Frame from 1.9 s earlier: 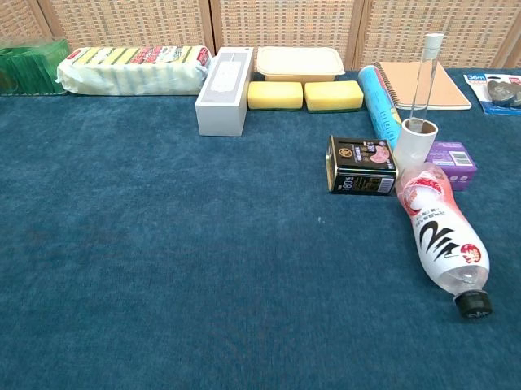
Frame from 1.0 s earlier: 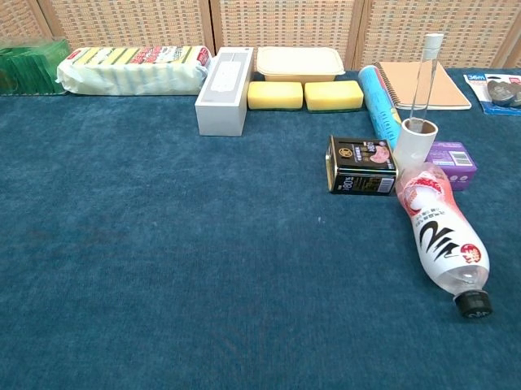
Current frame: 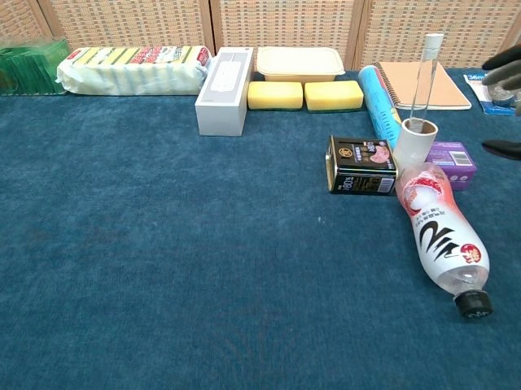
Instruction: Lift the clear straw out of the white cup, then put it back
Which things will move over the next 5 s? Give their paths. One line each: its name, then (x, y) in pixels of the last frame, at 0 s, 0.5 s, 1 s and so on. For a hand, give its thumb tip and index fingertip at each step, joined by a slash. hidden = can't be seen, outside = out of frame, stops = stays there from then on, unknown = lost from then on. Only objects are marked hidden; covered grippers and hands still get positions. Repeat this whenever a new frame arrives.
black and silver robot hand: (483, 145)/(483, 67) (437, 117)/(439, 54) (438, 115)/(440, 59) (420, 117)/(422, 69) (401, 122)/(403, 78) (392, 126)/(393, 87) (403, 119)/(401, 81) (413, 120)/(410, 82) (412, 122)/(411, 89) (403, 126)/(403, 94) (401, 126)/(402, 98)

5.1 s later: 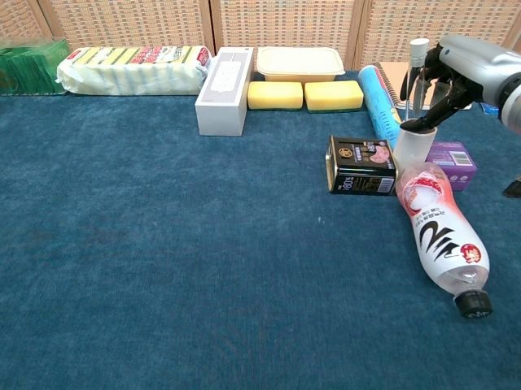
clear tube with white cap: (415, 102) (416, 104) (417, 105) (417, 103) (418, 98) (421, 86) (426, 76) (430, 69) (439, 55) (454, 34) (471, 8)
black and silver robot hand: (401, 126)/(402, 99) (402, 124)/(408, 103) (400, 123)/(409, 103) (398, 119)/(409, 101) (395, 112)/(410, 96) (393, 97)/(412, 83) (396, 87)/(418, 72) (400, 71)/(423, 57) (407, 55)/(433, 40) (417, 40)/(444, 23) outside

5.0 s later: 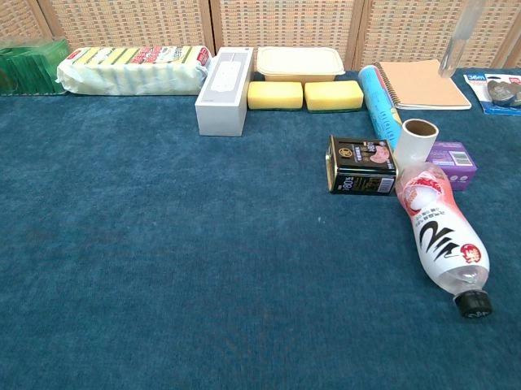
clear tube with white cap: (471, 8) (495, 12) (518, 34) (467, 0) (436, 53) (407, 58) (397, 33) (370, 58) (337, 79) (333, 42) (333, 16)
black and silver robot hand: outside outside (496, 1)/(519, 0) outside (395, 35)/(427, 20) (361, 69)/(392, 50) (352, 35)/(383, 12) (324, 41)/(355, 19) (294, 51)/(326, 31) (299, 16)/(332, 0) outside

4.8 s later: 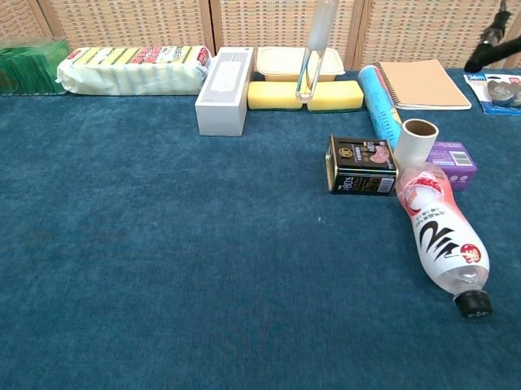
clear tube with white cap: (326, 8) (345, 28) (374, 22) (403, 19) (433, 32) (453, 37) (465, 45) (455, 54) (440, 61) (435, 71) (431, 78)
black and silver robot hand: outside (311, 6)/(344, 0) (342, 3)/(373, 0) (373, 2)/(403, 0) (403, 10)/(431, 0) (423, 15)/(451, 1) (435, 23)/(463, 4) (424, 34)/(452, 15) (408, 41)/(437, 24) (403, 54)/(431, 38) (397, 68)/(424, 53)

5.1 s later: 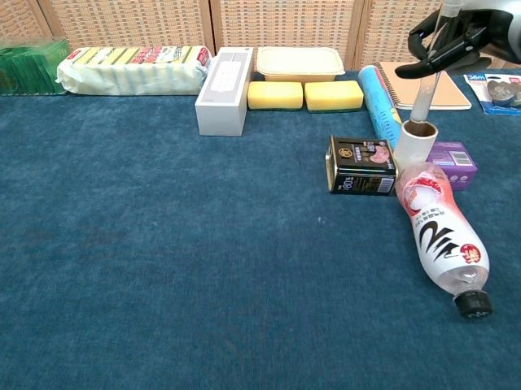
clear tube with white cap: (430, 79) (417, 82) (415, 85) (422, 84) (425, 80) (426, 82) (423, 90) (416, 93) (415, 102) stops
black and silver robot hand: (396, 71)/(422, 56) (381, 83)/(406, 69) (379, 85)/(404, 71) (387, 85)/(407, 71) (392, 81)/(399, 70) (393, 84)/(393, 70) (391, 95)/(385, 74) (393, 95)/(383, 67) (401, 90)/(388, 52) (414, 69)/(400, 24) (487, 93)/(458, 32)

